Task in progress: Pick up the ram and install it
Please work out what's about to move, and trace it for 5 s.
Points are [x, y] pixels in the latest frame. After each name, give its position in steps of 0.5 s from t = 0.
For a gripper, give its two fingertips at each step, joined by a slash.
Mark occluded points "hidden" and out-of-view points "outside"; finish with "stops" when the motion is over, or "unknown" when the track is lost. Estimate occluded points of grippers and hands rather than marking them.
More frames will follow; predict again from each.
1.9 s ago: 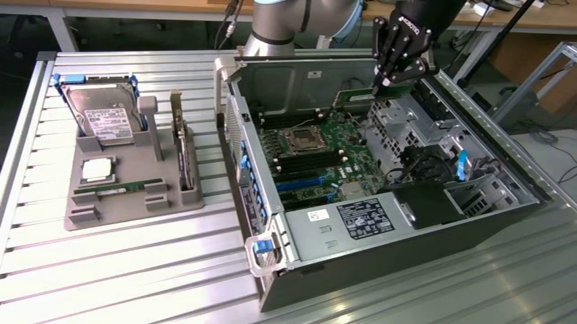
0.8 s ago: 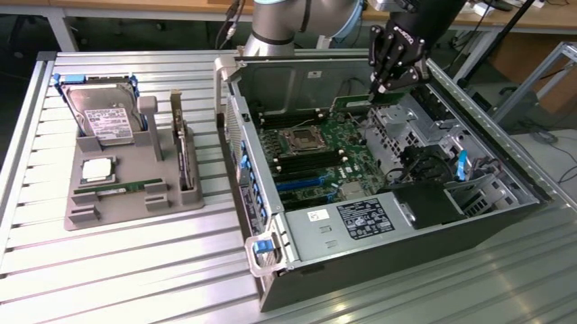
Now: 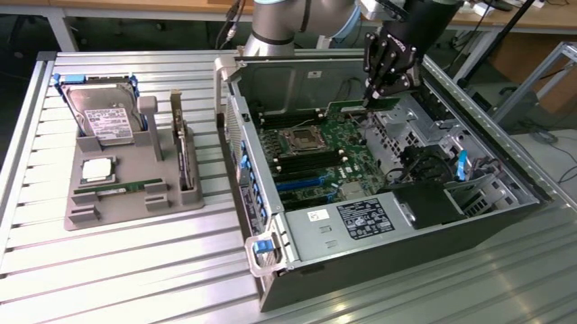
green RAM stick: [363, 106] [362, 108] [361, 110] [359, 112] [357, 115] [356, 117] [355, 119] [354, 121] [352, 123] [351, 126] [350, 128]
gripper: [366, 101]/[367, 103] [364, 104]/[365, 105] [364, 106]/[364, 107] [362, 109]/[363, 110] [361, 111]/[362, 112] [360, 113]/[361, 115] [359, 115]/[360, 117] [358, 118]/[358, 119] [357, 120]/[357, 122] [356, 122]/[356, 124] [355, 124]/[355, 126]

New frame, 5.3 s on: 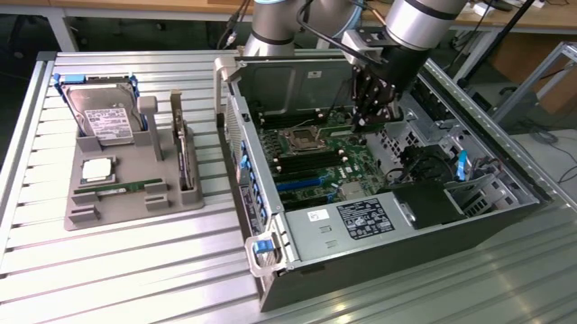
green RAM stick: [349, 130] [348, 131] [348, 132] [347, 134] [346, 136] [345, 137] [344, 138] [343, 140] [343, 141] stops
gripper: [354, 126]/[354, 128] [353, 128]/[354, 129] [352, 129]/[353, 131] [351, 131]/[352, 132] [351, 132]/[351, 134] [350, 134]/[351, 135] [349, 136]/[350, 137] [348, 137]/[349, 139] [348, 139]/[348, 140] stops

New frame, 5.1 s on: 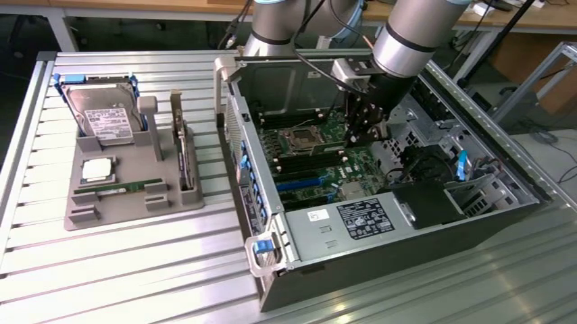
green RAM stick: [341, 145] [340, 146] [337, 147] [331, 148] [326, 148] [323, 148] [321, 150] [318, 152] [315, 154] stops
gripper: [346, 142]/[347, 143] [345, 143]/[346, 144] [340, 145]/[341, 146] [332, 146]/[332, 148] [329, 147]/[330, 148] [326, 145]/[327, 147] [325, 148]/[326, 150] [321, 150]/[322, 151] stops

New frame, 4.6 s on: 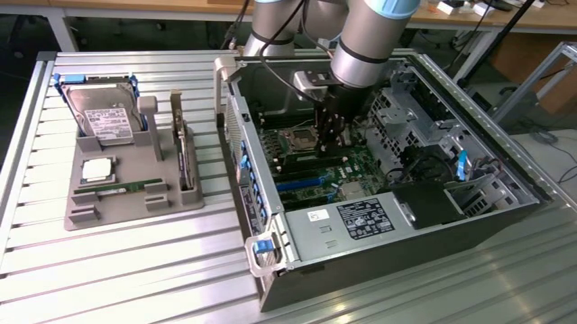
gripper: [318, 152]/[319, 154] [318, 154]/[319, 155] [318, 155]/[318, 157] [317, 157]/[318, 158] [315, 157]/[316, 158] [315, 158]/[316, 159] [315, 156]/[317, 160] [322, 151]/[322, 151] [344, 149]/[344, 149] [358, 146]/[358, 147] [368, 140]/[368, 140]

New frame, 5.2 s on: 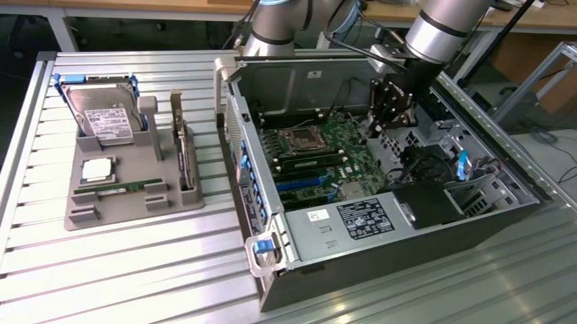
gripper: [371, 135]/[371, 135] [377, 134]/[378, 134] [377, 133]/[378, 133] [379, 118]/[379, 119] [379, 117]/[379, 117] [367, 127]/[368, 127] [351, 137]/[351, 137] [346, 146]/[346, 146] [343, 152]/[343, 152] stops

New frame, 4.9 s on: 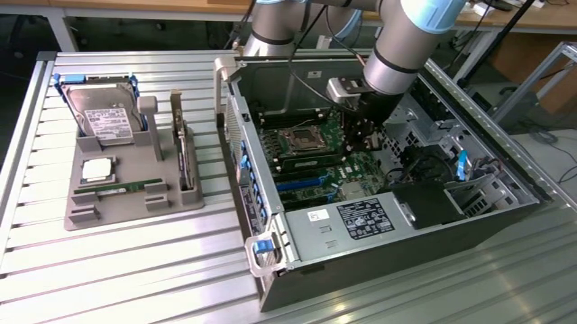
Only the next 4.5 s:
gripper: [344, 151]/[344, 151] [331, 153]/[331, 153] [312, 155]/[312, 155] [293, 159]/[293, 159] [292, 161]/[292, 162] [293, 159]/[293, 159] [308, 157]/[308, 157] [329, 154]/[329, 154] [345, 152]/[345, 152] [354, 148]/[354, 149]

